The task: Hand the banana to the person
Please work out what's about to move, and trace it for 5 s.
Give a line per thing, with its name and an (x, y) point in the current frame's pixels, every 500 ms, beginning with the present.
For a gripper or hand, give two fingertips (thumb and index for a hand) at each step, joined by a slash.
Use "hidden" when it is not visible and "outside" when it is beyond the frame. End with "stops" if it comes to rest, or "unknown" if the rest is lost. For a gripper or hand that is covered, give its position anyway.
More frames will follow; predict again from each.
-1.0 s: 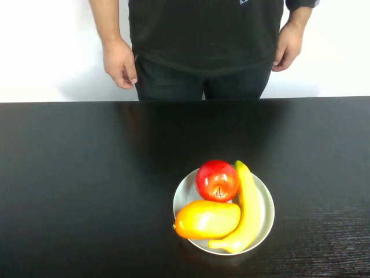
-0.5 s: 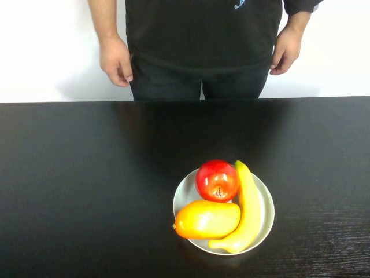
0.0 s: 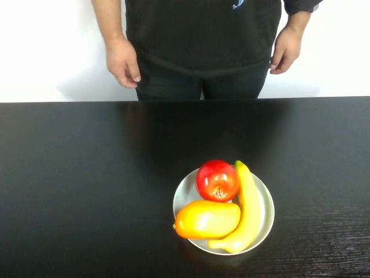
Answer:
yellow banana: (246, 212) (246, 212) (246, 212) (246, 212) (246, 212) (246, 212) (244, 212) (245, 212) (274, 176) (298, 112) (244, 70)
red apple: (217, 181) (217, 181) (217, 181) (217, 181) (217, 181) (216, 179) (207, 177) (206, 180) (203, 184) (201, 186) (201, 186)
human hand on the left: (138, 80)/(135, 86) (131, 80)/(127, 86) (136, 81)/(133, 87) (135, 80)/(132, 86) (135, 81)/(132, 86) (136, 82)/(133, 88) (136, 82)/(134, 88) (136, 82)/(133, 87) (169, 90)/(163, 95) (165, 122)/(212, 133) (164, 132)/(202, 143)
human hand on the right: (272, 68)/(271, 73) (272, 71)/(270, 74) (272, 68)/(271, 72) (272, 67)/(271, 73) (272, 67)/(271, 73) (273, 67)/(272, 72) (272, 67)/(272, 72) (272, 67)/(271, 72) (282, 58)/(284, 62) (299, 33)/(303, 38) outside
robot's right gripper: outside outside outside outside (265, 192)/(289, 190) (251, 208)/(273, 205) (247, 206)/(269, 204) (244, 212)/(265, 209) (265, 187)/(265, 187) (351, 94)/(351, 94) (266, 54)/(266, 54)

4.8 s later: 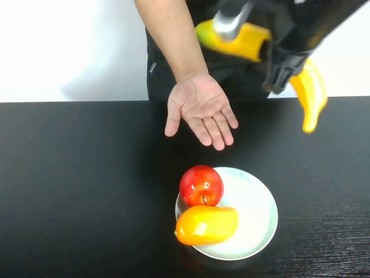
yellow banana: (271, 59) (202, 87) (184, 83) (184, 91) (182, 94) (176, 91) (174, 90) (173, 90) (172, 90) (171, 88) (168, 86)
human hand on the left: (169, 135)/(208, 144) (156, 129)/(195, 140) (150, 125)/(184, 136) (145, 123)/(182, 132) (140, 126)/(175, 91) (131, 122)/(169, 83) (129, 122)/(166, 82) (129, 122)/(165, 82) (128, 123)/(163, 83) (126, 121)/(162, 81) (123, 119)/(160, 78)
human hand on the right: outside outside outside (298, 28)/(301, 34) (298, 31)/(297, 38) (296, 32)/(295, 38) (292, 34)/(292, 38) (286, 36)/(288, 39) (280, 39)/(285, 39) (279, 40)/(284, 40) (278, 42)/(283, 42)
robot's right gripper: (308, 52)/(308, 52) (226, 67)/(226, 67) (202, 57)/(203, 49) (207, 67)/(212, 37) (263, 14)/(266, 10) outside outside outside outside outside outside

